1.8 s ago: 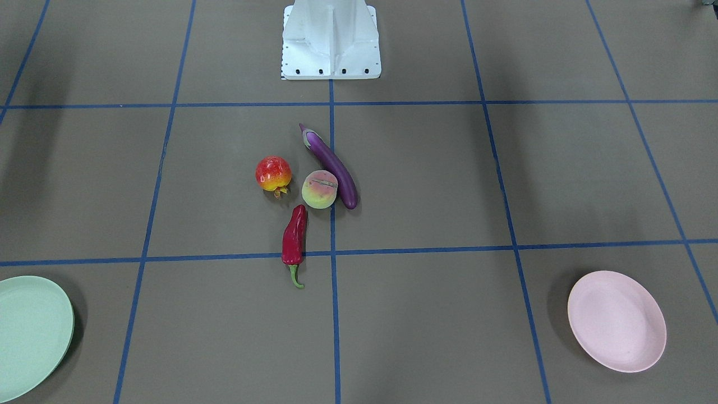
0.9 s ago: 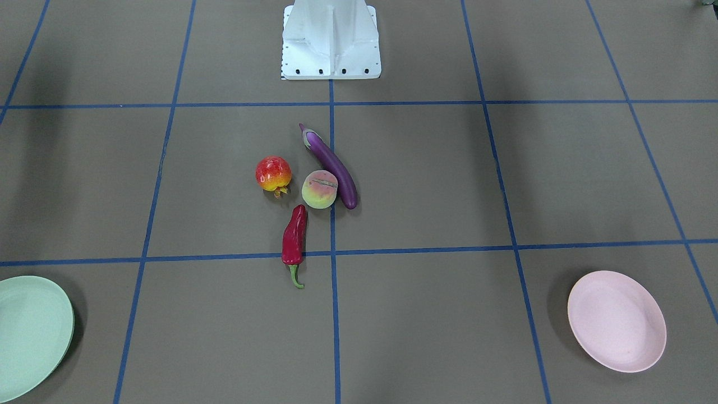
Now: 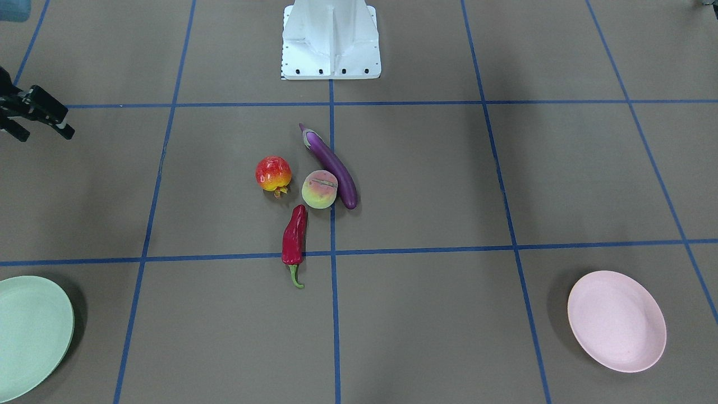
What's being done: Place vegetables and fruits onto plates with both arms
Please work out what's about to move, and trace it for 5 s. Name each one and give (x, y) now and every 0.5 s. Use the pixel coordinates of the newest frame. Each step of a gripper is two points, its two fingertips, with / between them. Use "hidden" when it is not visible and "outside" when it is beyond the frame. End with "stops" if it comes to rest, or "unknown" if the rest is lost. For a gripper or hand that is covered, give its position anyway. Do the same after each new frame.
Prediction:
red pomegranate: (274, 175) (274, 175) (274, 175) (274, 175) (274, 175) (272, 175) (258, 181) (214, 202) (170, 223) (118, 254) (63, 288)
robot's right gripper: (70, 136)/(28, 138) (143, 136)/(103, 136) (236, 153)/(196, 149) (288, 159)/(249, 155) (296, 169)/(257, 166) (294, 178)/(256, 175) (289, 178)/(251, 175) (284, 178)/(249, 176) (211, 209)/(171, 215) (93, 268)/(50, 287) (32, 301)/outside

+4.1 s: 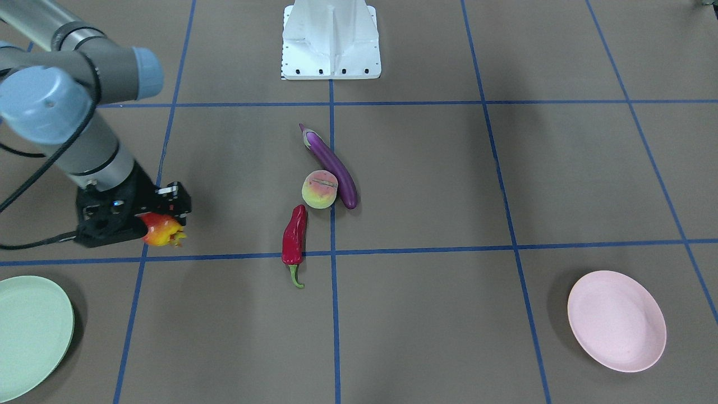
red pomegranate: (160, 228) (106, 261) (51, 295) (24, 311) stops
robot's right gripper: (184, 222)/(142, 230) (71, 280)/(29, 300) (32, 302)/outside (106, 292)/(59, 301) (243, 248)/(200, 245) (332, 196)/(291, 186) (339, 181)/(300, 169) (341, 183)/(302, 172) (341, 186)/(303, 176) (338, 188)/(303, 179) (333, 191)/(302, 186)

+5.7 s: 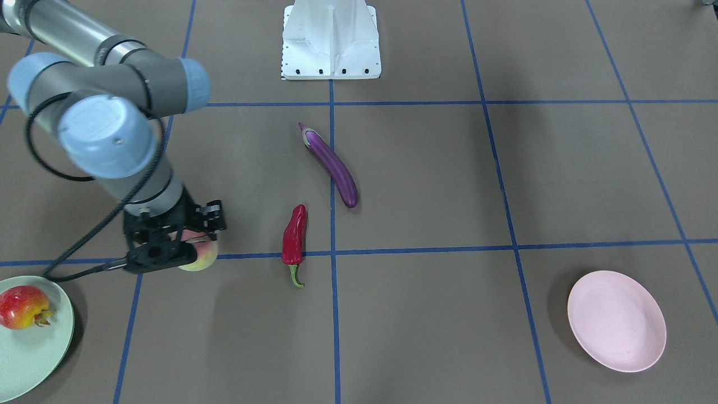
red pomegranate: (24, 307) (24, 307) (21, 305) (17, 301) (12, 297) stops
pink and yellow peach: (196, 250) (100, 305) (55, 329) (50, 328) (45, 328) (42, 330) (39, 332) stops
robot's left gripper: outside outside outside outside outside outside/(673, 164) (617, 178)/(576, 169) (510, 176)/(471, 174) (440, 153)/(399, 159) (396, 149)/(359, 162) (378, 161)/(343, 175)
robot's right gripper: (215, 237)/(176, 244) (119, 296)/(81, 309) (42, 321)/(1, 336) (29, 326)/outside (57, 322)/(4, 333) (79, 307)/(28, 317) (76, 293)/(26, 303) (30, 247)/outside outside outside outside

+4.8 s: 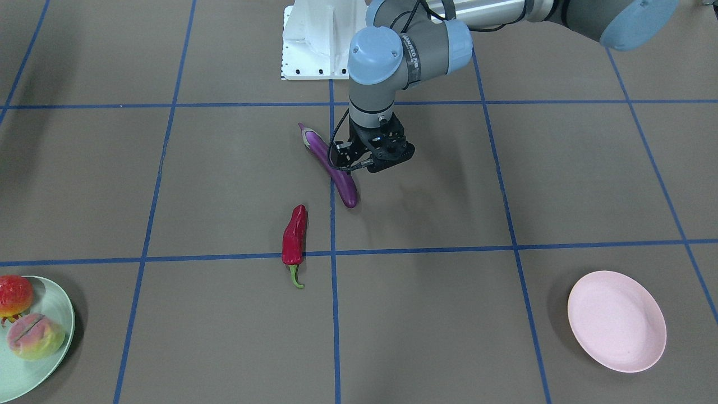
purple eggplant: (332, 166) (332, 166) (332, 166) (336, 169) (340, 173) (403, 199) (485, 233) (562, 265) (630, 293) stops
robot's left gripper: (384, 157)/(348, 171) (371, 162)/(336, 175) (356, 168)/(324, 183) (351, 175)/(331, 185) (353, 182)/(337, 188) (408, 211)/(392, 214) (532, 263)/(513, 259) (624, 311)/(606, 301) (642, 321)/(604, 306) (583, 311)/(535, 303) (440, 252)/(398, 253)

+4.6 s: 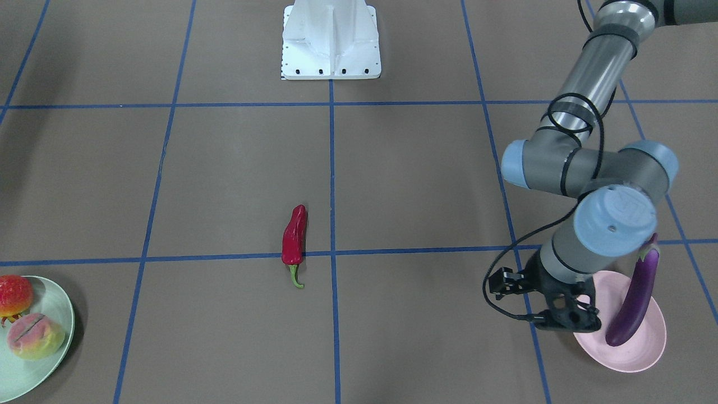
red chili pepper: (294, 242) (294, 242) (294, 242) (294, 242) (294, 243) (296, 243) (297, 243) (333, 258) (396, 284) (459, 310) (533, 320)
robot's left gripper: (546, 299)/(500, 295) (396, 232)/(354, 234) (308, 209)/(265, 209) (305, 221)/(266, 221) (309, 222)/(273, 223) (306, 221)/(278, 222) (302, 225)/(285, 225) (295, 225)/(284, 225) (318, 237)/(306, 236) (439, 279)/(427, 275) (575, 307)/(563, 300)

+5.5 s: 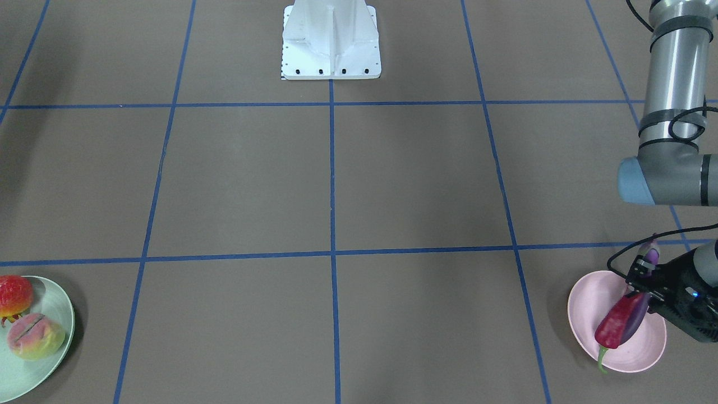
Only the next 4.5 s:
red chili pepper: (618, 323) (608, 319) (598, 315) stops
robot's left gripper: (646, 307)/(629, 296) (672, 302)/(628, 273) outside/(683, 253) outside outside outside outside stops

